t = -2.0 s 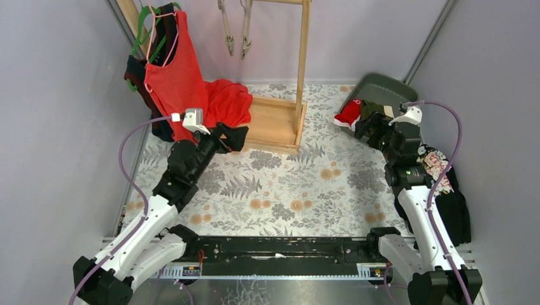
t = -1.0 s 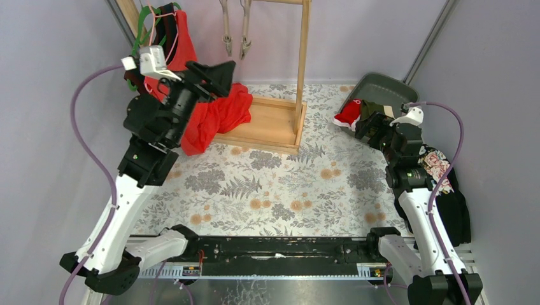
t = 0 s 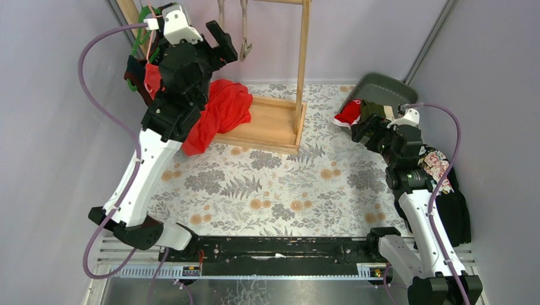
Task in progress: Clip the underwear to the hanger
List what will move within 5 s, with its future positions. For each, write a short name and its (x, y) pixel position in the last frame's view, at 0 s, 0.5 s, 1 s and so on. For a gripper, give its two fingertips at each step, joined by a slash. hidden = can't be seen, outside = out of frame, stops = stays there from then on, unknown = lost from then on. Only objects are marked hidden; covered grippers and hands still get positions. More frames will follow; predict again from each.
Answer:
wooden clip hanger: (222, 22) (223, 22) (223, 22) (223, 22) (225, 22) (223, 22) (215, 22) (207, 23) (212, 34) (216, 70) (221, 103)
wooden clip hanger: (245, 25) (246, 26) (247, 24) (248, 24) (247, 25) (246, 25) (249, 28) (250, 34) (246, 35) (250, 35) (255, 34)
robot's left gripper: (197, 46)/(226, 36) (205, 39)/(236, 30) (204, 39)/(234, 31) (210, 43)/(237, 36) (208, 43)/(235, 37) (216, 40)/(224, 38) (216, 39)/(219, 38) (196, 43)/(200, 42) (200, 48)/(204, 47) (209, 89)/(212, 88) (213, 120)/(215, 119)
robot's right gripper: (353, 126)/(374, 133) (352, 126)/(373, 133) (352, 126)/(373, 134) (352, 127)/(373, 135) (352, 127)/(373, 135) (352, 127)/(373, 135) (352, 127)/(373, 135) (352, 127)/(373, 135) (353, 127)/(374, 134) (353, 127)/(374, 134) (331, 133)/(350, 138)

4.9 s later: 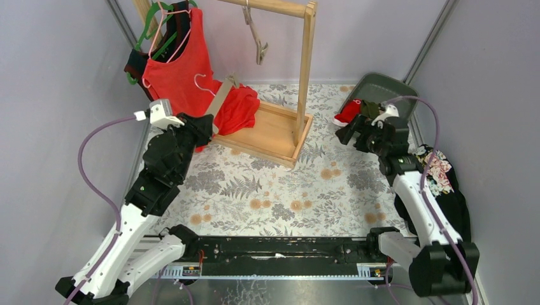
wooden clip hanger: (219, 101) (234, 115) (236, 115) (237, 115) (236, 118) (242, 123) (249, 128) (247, 127) stops
wooden clothes rack: (246, 81) (245, 81) (244, 78) (239, 72) stops
wooden clip hanger: (255, 34) (256, 35) (255, 32) (246, 22) (239, 18) stops
robot's left gripper: (211, 117)/(213, 116) (222, 133)/(224, 132) (223, 139)/(225, 138) (227, 137)/(228, 136) (225, 140)/(226, 139) (238, 149)/(239, 148) stops
robot's right gripper: (336, 132)/(355, 138) (301, 133)/(321, 133) (294, 123)/(313, 125) (288, 109)/(306, 112) (296, 111)/(316, 113) (327, 130)/(351, 134) (349, 125)/(371, 130) (350, 122)/(362, 126) (351, 124)/(354, 125) (362, 87)/(362, 87) (367, 92)/(367, 92)

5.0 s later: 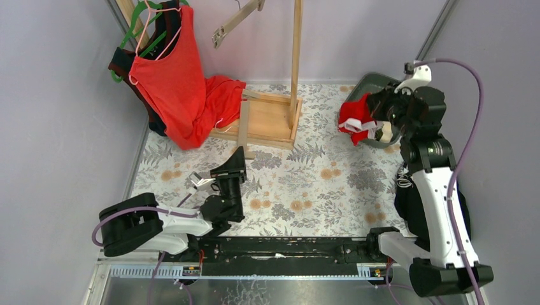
red underwear with white trim: (357, 119) (339, 154) (332, 154) (329, 154) (329, 154) (329, 154) (329, 154) (329, 138) (328, 116) (335, 101) (345, 136)
robot's right gripper: (367, 96)/(367, 96) (345, 128)/(347, 128) (335, 129)/(348, 132) (321, 151)/(335, 151) (308, 173)/(323, 171) (309, 175)/(324, 173) (313, 170)/(323, 169) (319, 160)/(319, 160) (328, 93)/(328, 93) (339, 70)/(339, 70) (355, 110)/(355, 110)

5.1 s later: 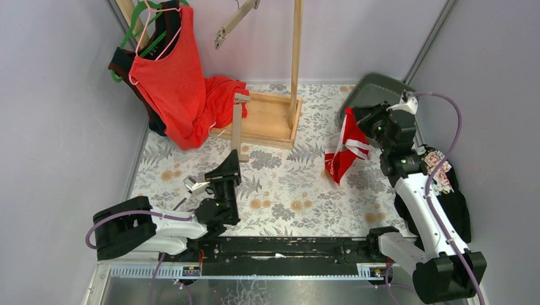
wooden clip hanger: (237, 126) (234, 126) (232, 127) (231, 127) (230, 128) (229, 128) stops
red underwear with white trim: (347, 149) (338, 115) (325, 142) (319, 157) (320, 160) (320, 160) (320, 160) (320, 160) (316, 143) (312, 129) (310, 129)
robot's right gripper: (355, 109)/(355, 109) (347, 78)/(347, 78) (315, 128)/(315, 128) (308, 147)/(320, 150) (306, 156)/(321, 155) (300, 140)/(315, 139) (305, 138)/(313, 137) (310, 141)/(310, 141) (322, 115)/(322, 115) (319, 95)/(336, 98) (299, 140)/(314, 135)

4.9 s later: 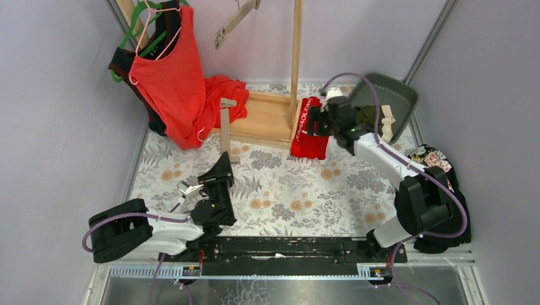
wooden clip hanger: (225, 130) (225, 130) (223, 129) (223, 129) (223, 129) (222, 129) (221, 120) (238, 116) (250, 131) (254, 132) (248, 130)
red underwear with white trim: (310, 129) (310, 129) (310, 129) (311, 129) (311, 129) (311, 129) (305, 144) (306, 143) (297, 145) (296, 146) (293, 150)
robot's left gripper: (225, 156)/(225, 154) (225, 155)/(225, 154) (224, 155)/(224, 153) (223, 155)/(223, 154) (223, 155)/(223, 154) (223, 155)/(222, 153) (223, 147)/(222, 146) (233, 134)/(233, 132) (243, 143)/(243, 141) (248, 144)/(249, 141) (240, 139)/(240, 136)
robot's right gripper: (306, 127)/(323, 125) (304, 147)/(318, 138) (298, 148)/(308, 134) (299, 157)/(306, 143) (298, 157)/(302, 148) (298, 149)/(298, 149) (292, 149)/(292, 149) (289, 146)/(289, 146) (281, 146)/(281, 146) (277, 152)/(277, 152) (271, 162)/(272, 156)

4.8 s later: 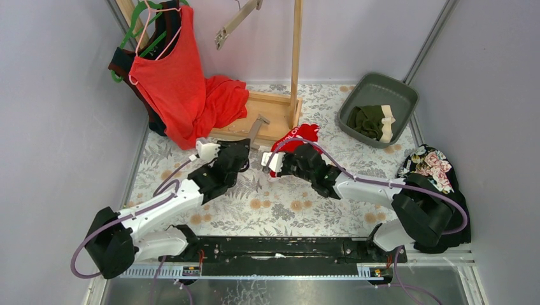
wooden clip hanger: (255, 132) (237, 126) (228, 123) (224, 122) (221, 122) (220, 124) (224, 126) (227, 126) (230, 128) stops
red underwear with white trim: (295, 147) (291, 155) (290, 156) (292, 153) (293, 152) (294, 152) (302, 157) (306, 163) stops
robot's left gripper: (247, 144)/(248, 141) (227, 136)/(227, 133) (225, 137)/(225, 134) (223, 138)/(223, 135) (217, 136)/(217, 133) (217, 138)/(217, 135) (220, 139)/(220, 136) (223, 139)/(223, 137) stops
robot's right gripper: (277, 155)/(277, 155) (262, 163)/(266, 153) (270, 165)/(278, 159) (266, 189)/(276, 182) (264, 181)/(275, 176) (281, 174)/(281, 174) (320, 184)/(327, 182) (313, 185)/(324, 181) (285, 186)/(295, 181) (284, 189)/(293, 184) (286, 203)/(294, 198)

